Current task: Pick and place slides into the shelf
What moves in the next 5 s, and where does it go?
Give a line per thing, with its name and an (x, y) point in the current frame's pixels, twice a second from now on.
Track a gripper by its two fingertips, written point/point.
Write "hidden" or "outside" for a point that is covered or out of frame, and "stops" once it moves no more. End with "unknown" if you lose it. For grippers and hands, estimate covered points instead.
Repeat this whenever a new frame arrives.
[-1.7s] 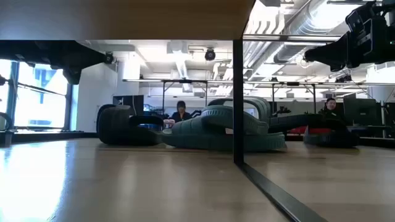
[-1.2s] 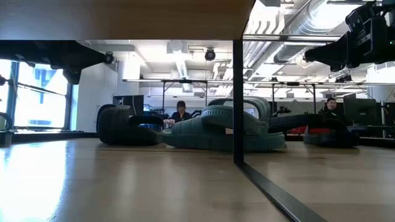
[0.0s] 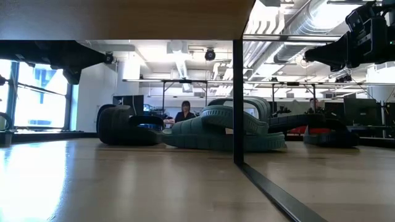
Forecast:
robot's left gripper: (108, 55)/(108, 55) (108, 36)/(108, 36) outside outside (122, 6)/(122, 6) (132, 26)/(132, 26) (132, 27)/(132, 27) (132, 27)/(132, 27) (132, 28)/(132, 27) (99, 63)/(100, 63) (95, 91)/(99, 95)
robot's right gripper: (304, 56)/(304, 56) (304, 56)/(304, 56) (304, 46)/(304, 46) (304, 36)/(304, 36) (309, 18)/(309, 18) (319, 6)/(319, 6) (311, 18)/(311, 18) (310, 6)/(309, 7) (292, 6)/(293, 14) (281, 15)/(282, 22) (281, 17)/(282, 23)

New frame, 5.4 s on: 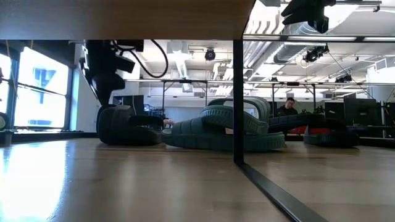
black slide sandal: (117, 125) (117, 125) (119, 125) (116, 120) (112, 83) hidden (153, 25) (154, 27) (156, 30) (159, 31) (161, 32)
robot's left gripper: (100, 97)/(105, 105) (102, 101)/(107, 111) (104, 105)/(107, 109) (108, 106)/(108, 106) (106, 71)/(106, 71) (124, 3)/(124, 3) outside outside outside stops
robot's right gripper: (281, 18)/(282, 24) (281, 18)/(282, 24) (281, 18)/(282, 24) (280, 20)/(281, 26) (280, 21)/(281, 26) outside/(272, 7) outside (215, 9)/(216, 26) (201, 12)/(204, 29) (203, 19)/(207, 33) (204, 21)/(209, 35)

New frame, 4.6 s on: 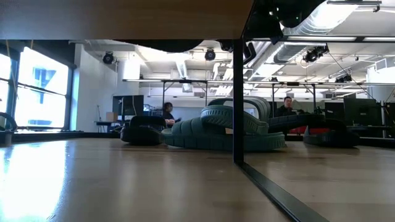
robot's left gripper: outside outside outside (156, 5)/(154, 7) outside outside outside outside outside outside outside
robot's right gripper: (204, 19)/(208, 32) (202, 23)/(208, 37) (196, 28)/(199, 37) (197, 37)/(197, 37) (197, 37)/(197, 37) (200, 29)/(200, 29) (201, 7)/(201, 8) outside outside outside outside

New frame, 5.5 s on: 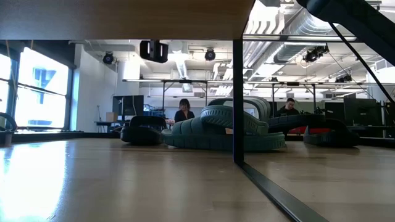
robot's left gripper: outside outside outside outside outside outside outside outside (122, 24)/(120, 15) (129, 74)/(132, 68) (136, 77)/(142, 69)
robot's right gripper: outside/(122, 4) outside/(117, 13) (102, 3)/(108, 26) (173, 35)/(175, 43) (158, 42)/(158, 42) (136, 27)/(136, 27) (125, 6)/(125, 6) outside outside outside outside

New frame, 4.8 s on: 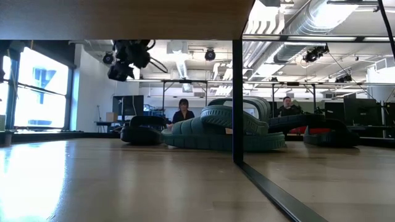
robot's left gripper: (135, 72)/(140, 63) (124, 82)/(128, 76) (129, 79)/(127, 78) (136, 80)/(135, 83) (148, 97)/(147, 103) (148, 103)/(147, 110) (151, 104)/(150, 111) (154, 107)/(154, 113) (148, 105)/(148, 115) (144, 112)/(142, 124) (150, 111)/(150, 121)

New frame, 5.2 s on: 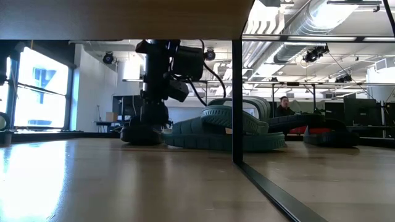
black slide sandal: (144, 131) (144, 131) (142, 122) (158, 77) (175, 33) hidden hidden hidden hidden hidden hidden
robot's left gripper: (152, 112)/(152, 121) (153, 115)/(153, 116) (156, 103)/(156, 103) (162, 69)/(162, 69) (178, 20)/(178, 20) outside outside outside outside outside outside
robot's right gripper: outside outside outside outside outside outside outside/(226, 5) outside/(220, 7) (212, 0)/(214, 4) (213, 6)/(213, 7) (216, 14)/(217, 15)

